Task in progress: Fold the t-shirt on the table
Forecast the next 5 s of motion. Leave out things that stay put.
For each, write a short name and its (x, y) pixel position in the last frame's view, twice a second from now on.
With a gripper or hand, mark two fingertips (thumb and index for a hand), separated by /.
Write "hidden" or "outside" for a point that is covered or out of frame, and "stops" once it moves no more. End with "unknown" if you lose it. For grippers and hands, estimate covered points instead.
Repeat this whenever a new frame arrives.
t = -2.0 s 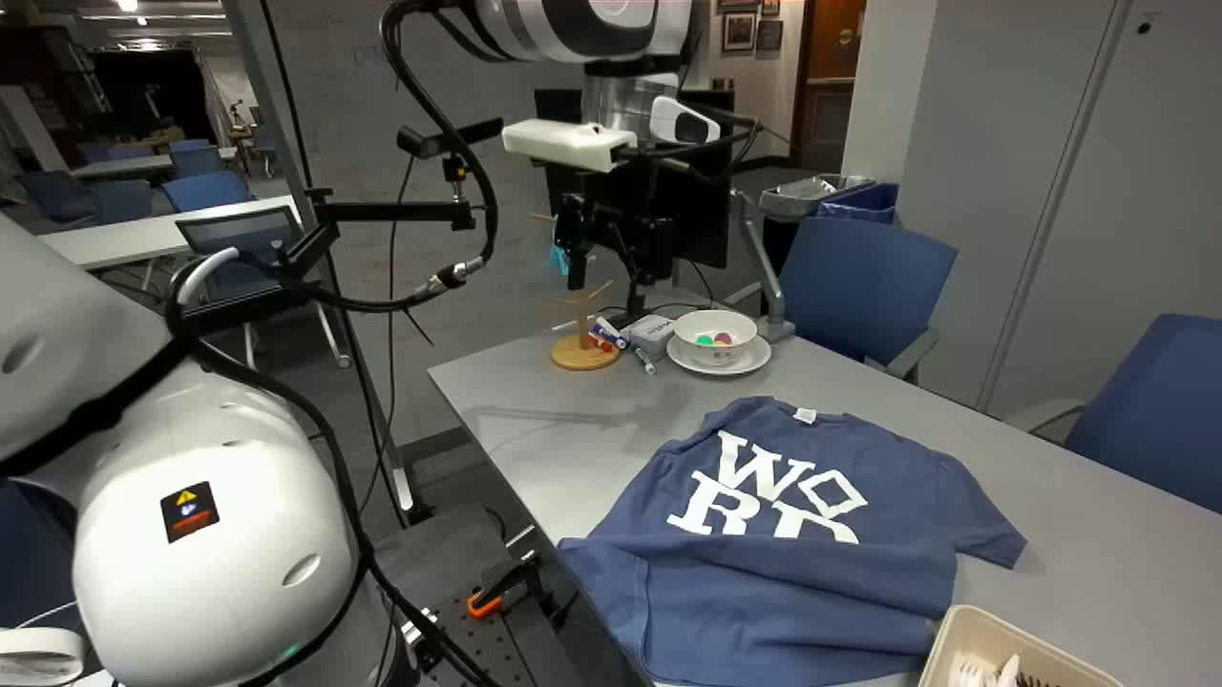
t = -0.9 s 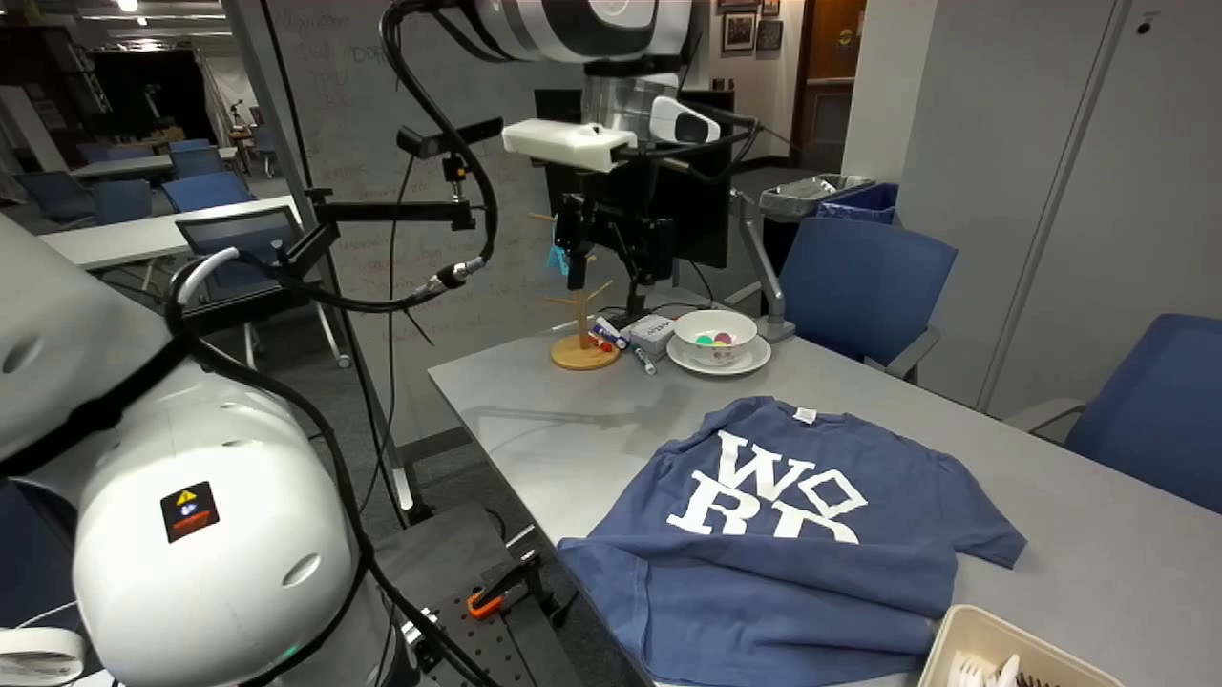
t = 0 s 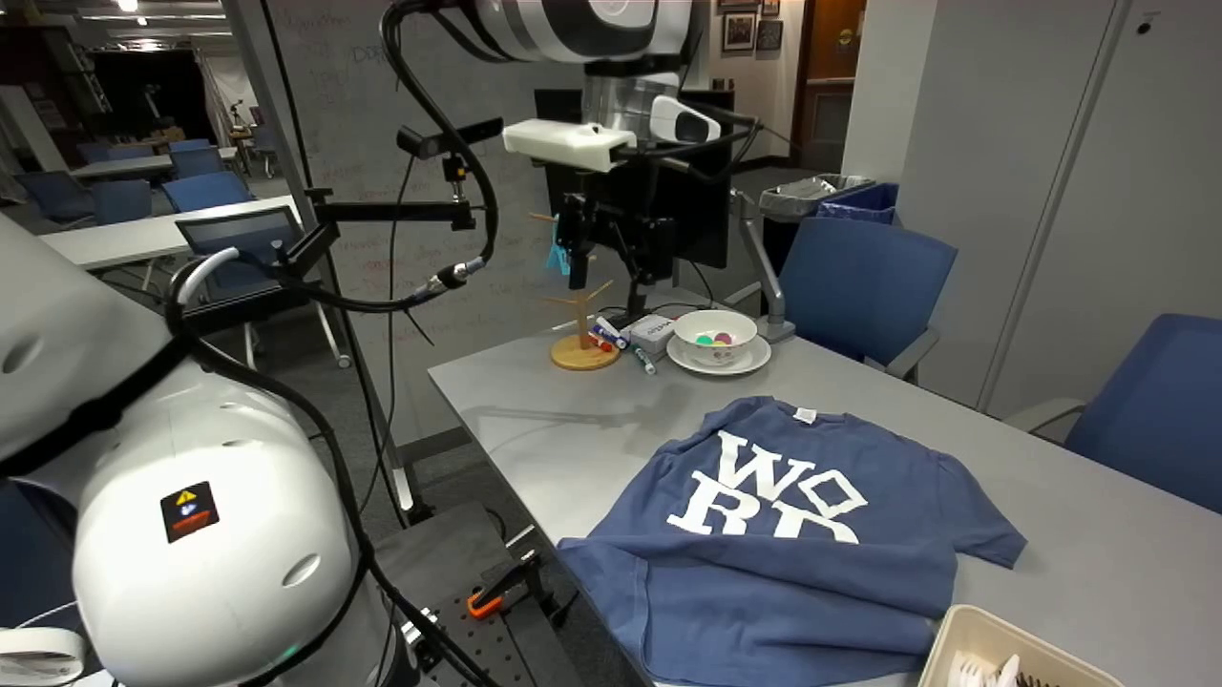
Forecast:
gripper: (636, 313)/(582, 290) (642, 312)/(591, 289) (641, 313)/(591, 290) (725, 244)/(665, 223) (822, 235)/(756, 211) (804, 268)/(742, 241) (732, 415)/(686, 372) (714, 454)/(673, 407) (702, 456)/(664, 408) (684, 454)/(653, 406) (691, 448)/(660, 401)

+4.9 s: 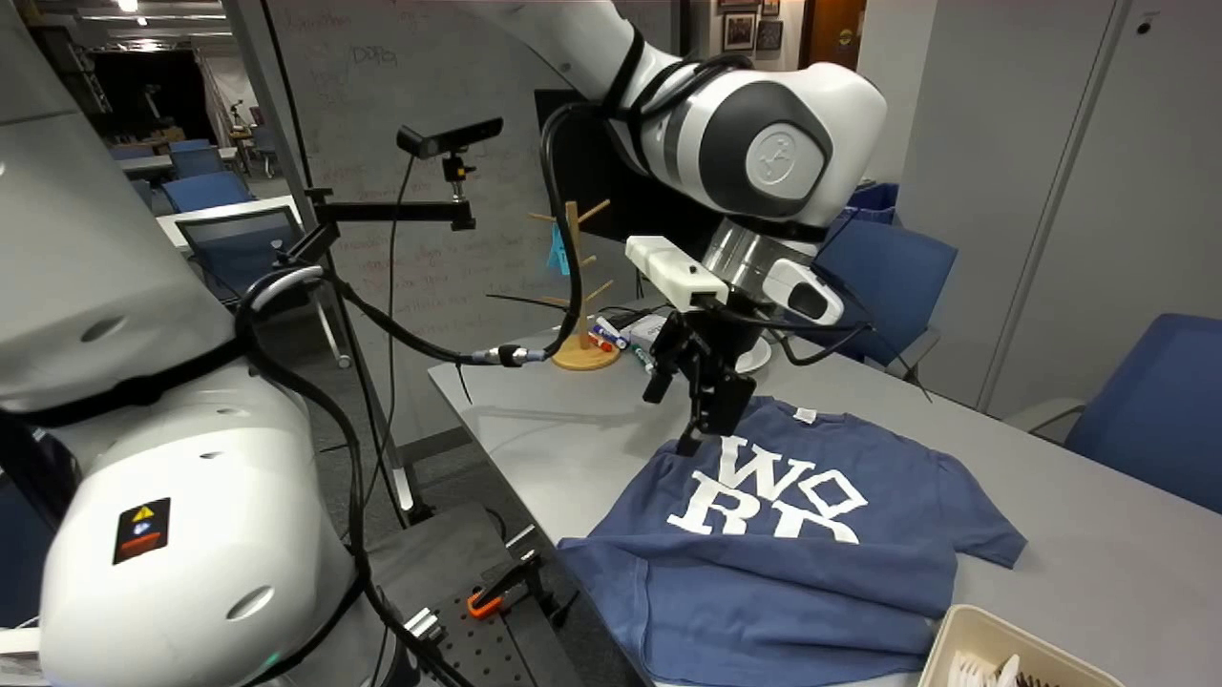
gripper: (684, 454)/(653, 406) (736, 359)/(703, 319) (714, 348)/(686, 310) (702, 364)/(675, 325) (601, 436)/(585, 391) (558, 454)/(550, 406) (552, 455)/(545, 408) (591, 456)/(583, 409) (603, 481)/(595, 434) (595, 516)/(589, 469) (593, 554)/(590, 508)

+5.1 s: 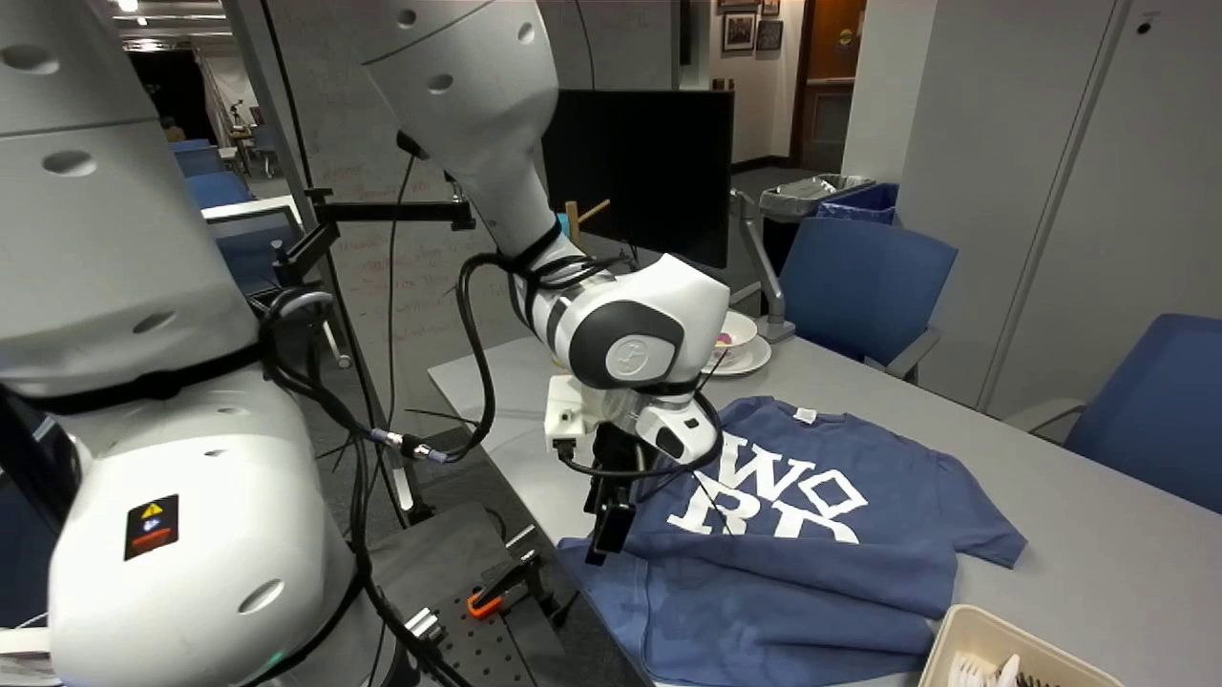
blue t-shirt with white lettering: (787, 548) (787, 548) (787, 548) (788, 548) (794, 543) (812, 524) (821, 510) (823, 507) (826, 502) stops
gripper: (594, 559)/(591, 513) (593, 594)/(592, 548) (588, 601)/(588, 570) (595, 576)/(595, 575) (596, 551)/(596, 549) (614, 444)/(614, 443) (672, 373)/(671, 372) (680, 368)/(679, 367) (707, 353)/(706, 352) (770, 331)/(770, 330) (754, 342)/(754, 341)

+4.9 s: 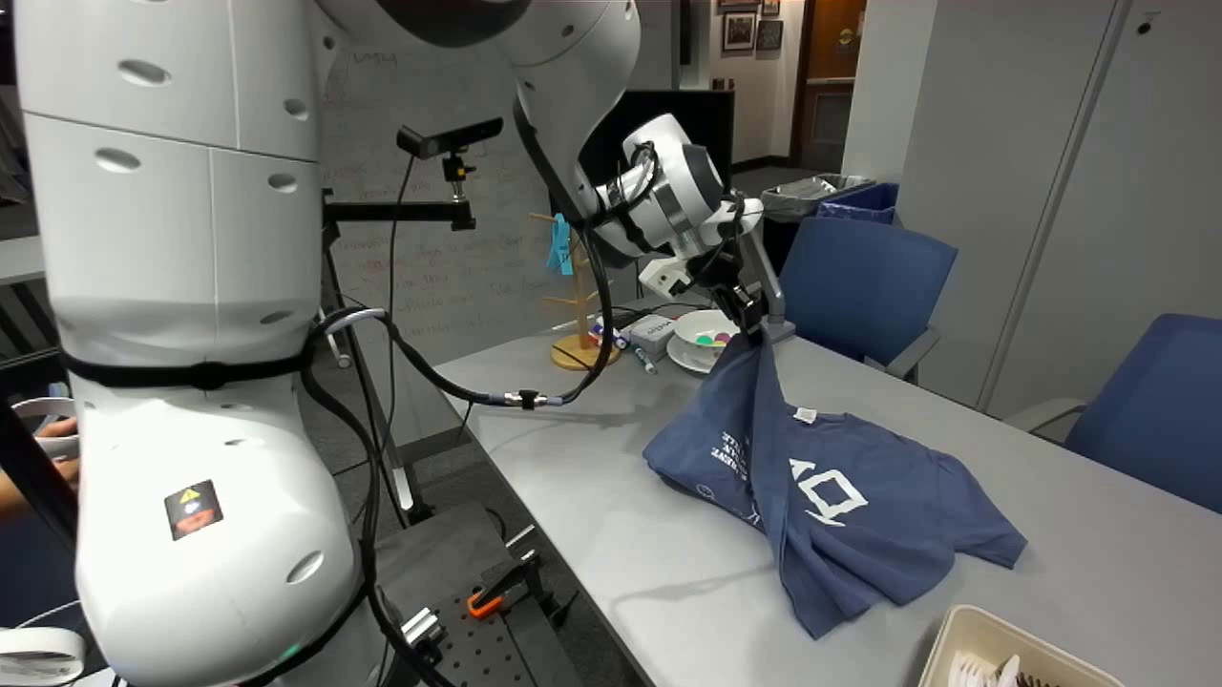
human hand: (73, 422)/(84, 466) (29, 397)/(74, 420) outside outside outside outside outside outside outside outside outside
gripper: (757, 341)/(756, 341) (761, 336)/(753, 331) (769, 311)/(745, 299) (790, 318)/(753, 308) (825, 340)/(774, 332) (819, 344)/(770, 336) (804, 424)/(754, 411) (799, 476)/(738, 461) (791, 483)/(726, 467) (798, 485)/(731, 469) (798, 500)/(732, 485)

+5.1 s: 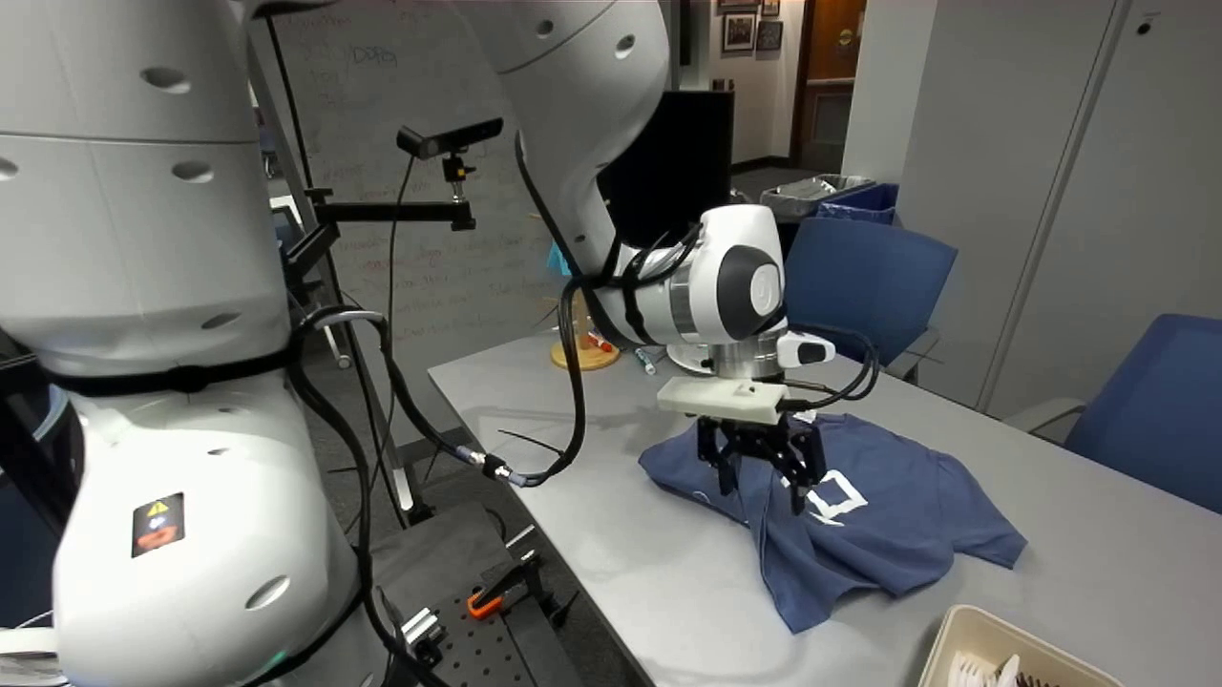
gripper: (796, 509)/(730, 493) (782, 567)/(720, 545) (776, 572)/(719, 551) (772, 570)/(719, 549) (781, 575)/(730, 556) (790, 582)/(743, 564) (790, 581)/(756, 568) (850, 573)/(846, 571) (872, 567)/(856, 562) (880, 588)/(823, 568) (856, 591)/(813, 572)

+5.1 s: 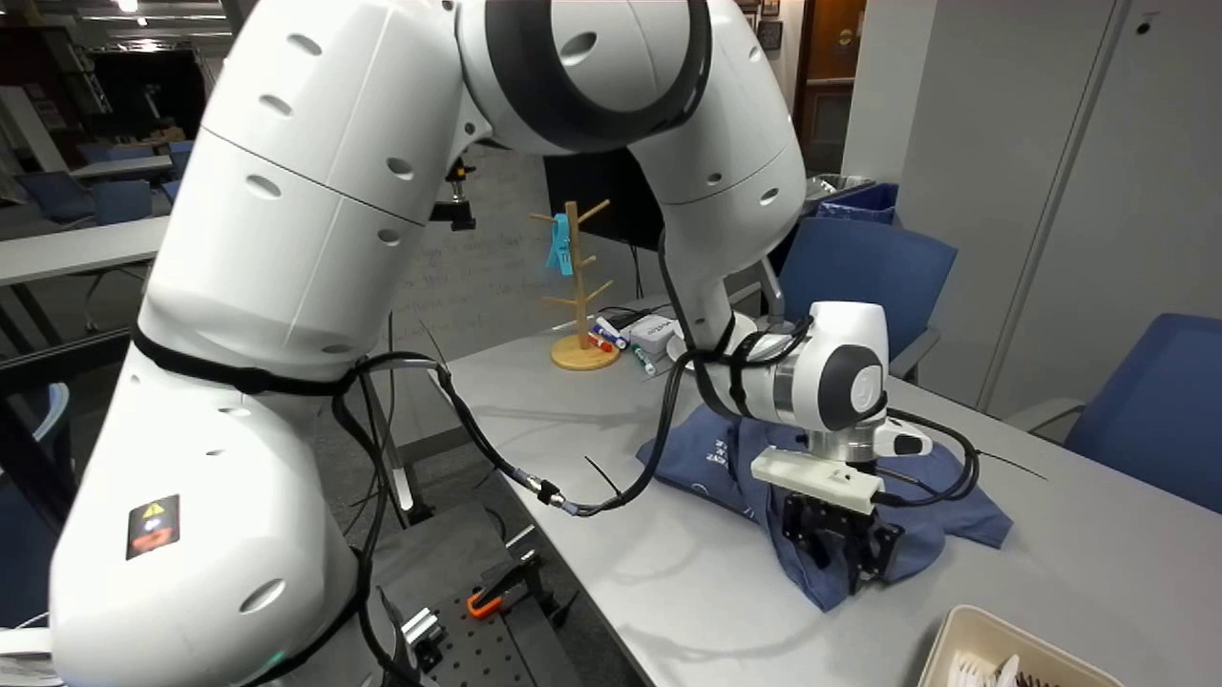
blue t-shirt with white lettering: (825, 489) (828, 488) (827, 484) (830, 477) (833, 470) (837, 467) (841, 474) stops
human hand: outside outside outside outside (25, 307)/(82, 330) (36, 309)/(85, 333) (13, 306)/(54, 325) (0, 302)/(27, 321) outside outside outside
gripper: (855, 591)/(821, 576) (839, 588)/(833, 586) (833, 552)/(828, 550) (834, 472)/(829, 470) (867, 415)/(863, 413) (912, 386)/(908, 384) (937, 386)/(927, 376) (938, 391)/(912, 363) (886, 409)/(843, 385) (884, 421)/(839, 396) (884, 424)/(840, 397)

